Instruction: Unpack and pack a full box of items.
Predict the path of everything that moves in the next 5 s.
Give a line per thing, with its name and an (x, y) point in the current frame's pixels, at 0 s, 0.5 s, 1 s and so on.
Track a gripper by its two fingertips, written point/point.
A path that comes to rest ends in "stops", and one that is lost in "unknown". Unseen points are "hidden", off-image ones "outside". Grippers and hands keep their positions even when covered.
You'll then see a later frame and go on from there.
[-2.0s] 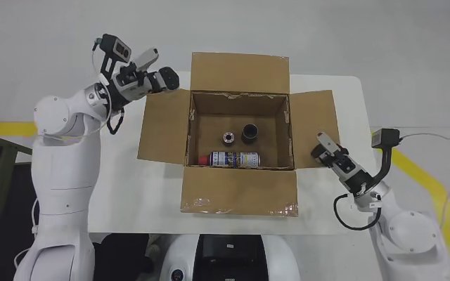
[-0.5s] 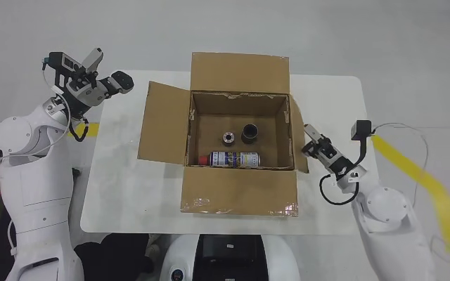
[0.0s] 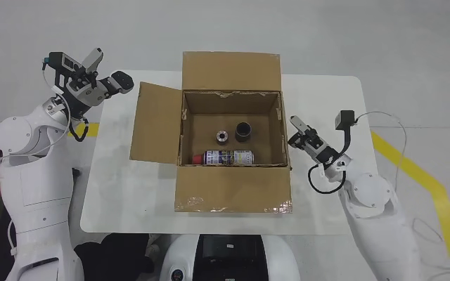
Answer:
robot's right gripper: (293, 117)/(290, 132) (297, 111)/(302, 120) (240, 123)/(265, 114) (226, 131)/(257, 118) (226, 134)/(259, 119) (217, 137)/(246, 111) (223, 144)/(251, 118) (228, 139)/(252, 120) (229, 140)/(252, 123) (231, 139)/(249, 125) (231, 134)/(245, 123)

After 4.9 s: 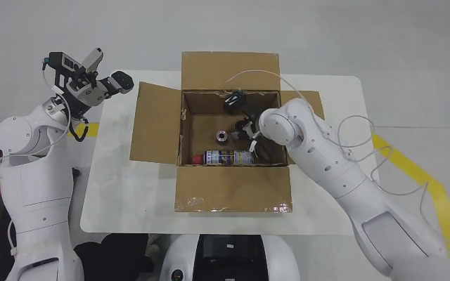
dark hollow cylinder: (242, 130) (246, 125) (250, 121) (253, 117) (254, 117) (266, 111) (309, 99) (330, 113) (351, 127) (357, 138) (357, 143)
robot's right gripper: (231, 136)/(246, 125) (231, 128)/(244, 117) (237, 122)/(251, 109) (245, 121)/(259, 109) (245, 121)/(259, 109) (253, 115)/(268, 103) (308, 96)/(327, 89) (348, 104)/(368, 102) (354, 120)/(372, 121) (349, 133)/(367, 136) (350, 139)/(367, 143)

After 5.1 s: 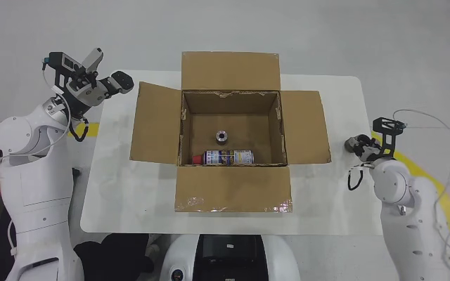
robot's right gripper: (350, 138)/(367, 142) (348, 138)/(365, 142) (343, 133)/(380, 142) (355, 107)/(405, 113) (326, 88)/(377, 78) (266, 111)/(303, 75) (228, 133)/(253, 91) (208, 145)/(228, 105) (206, 148)/(225, 111) (210, 148)/(229, 114) (213, 145)/(226, 122)

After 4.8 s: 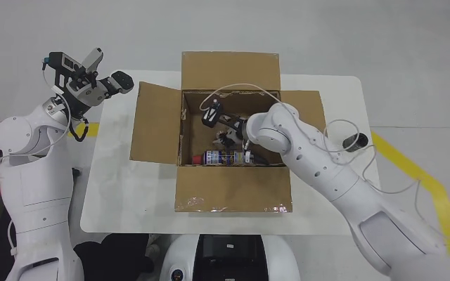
small silver metal cylinder: (221, 138) (221, 138) (221, 138) (222, 133) (223, 127) (230, 118) (258, 111) (296, 114) (330, 126) (346, 144) (351, 155)
robot's right gripper: (213, 146)/(226, 121) (215, 144)/(225, 126) (216, 142)/(223, 131) (217, 139)/(223, 129) (216, 132)/(223, 121) (221, 122)/(229, 110) (246, 114)/(256, 102) (291, 109)/(304, 99) (320, 123)/(334, 116) (337, 143)/(351, 138) (343, 152)/(356, 150)

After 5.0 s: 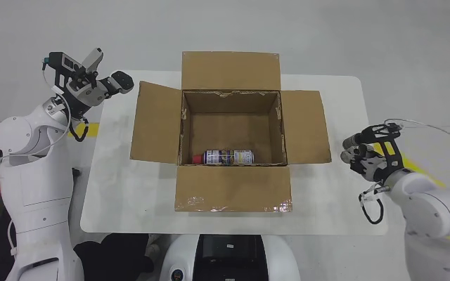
robot's right gripper: (343, 152)/(356, 150) (342, 160)/(355, 160) (345, 157)/(357, 159) (346, 156)/(358, 157) (348, 155)/(360, 157) (342, 156)/(358, 158) (341, 153)/(368, 156) (352, 129)/(386, 128) (320, 105)/(362, 85) (262, 125)/(287, 90) (231, 141)/(247, 107)

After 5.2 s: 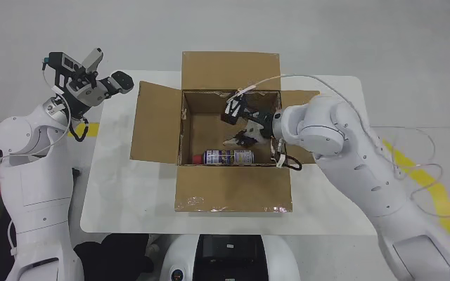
spray can with red cap: (224, 157) (224, 157) (224, 157) (224, 157) (224, 151) (225, 145) (227, 143) (228, 142) (227, 144) (227, 143) (229, 138)
robot's right gripper: (224, 147)/(238, 113) (217, 153)/(230, 118) (213, 165)/(224, 130) (214, 168)/(225, 134) (215, 164)/(224, 139) (216, 144)/(221, 132) (216, 147)/(223, 133) (217, 151)/(232, 127) (210, 155)/(231, 127) (212, 152)/(226, 136) (214, 145)/(228, 128)

